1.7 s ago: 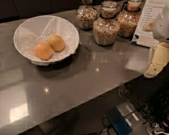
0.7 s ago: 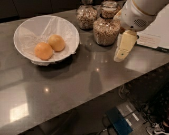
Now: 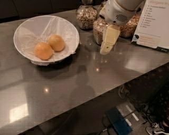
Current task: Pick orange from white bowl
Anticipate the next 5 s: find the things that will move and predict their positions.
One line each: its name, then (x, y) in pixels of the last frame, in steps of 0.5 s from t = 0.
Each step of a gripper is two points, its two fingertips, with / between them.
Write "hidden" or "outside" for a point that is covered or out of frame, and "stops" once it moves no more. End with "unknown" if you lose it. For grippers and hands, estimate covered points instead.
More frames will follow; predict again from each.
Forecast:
robot gripper: (104, 53)/(100, 14) (93, 52)/(90, 18) (86, 51)/(82, 21) (79, 50)/(75, 22) (77, 49)/(72, 22) (80, 49)/(75, 21) (79, 48)/(74, 19) (75, 47)/(72, 17) (72, 46)/(71, 17) (70, 46)/(69, 17) (67, 48)/(65, 19)

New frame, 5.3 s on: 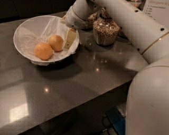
robot gripper: (65, 49)/(61, 21) (64, 50)/(59, 23) (63, 51)/(58, 25) (61, 51)/(56, 23) (58, 51)/(53, 22) (57, 49)/(53, 25) (55, 47)/(53, 29) (55, 46)/(52, 31) (55, 47)/(53, 32) (56, 49)/(53, 32) (56, 51)/(53, 34)

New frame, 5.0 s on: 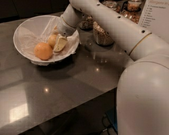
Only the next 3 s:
yellowish orange: (57, 43) (57, 43) (57, 44) (57, 44) (56, 44) (53, 44) (47, 41)
robot gripper: (56, 51)/(53, 34) (56, 54)/(54, 35) (57, 53)/(55, 37) (56, 54)/(55, 38) (56, 54)/(54, 37) (54, 53)/(50, 36) (49, 52)/(43, 32)

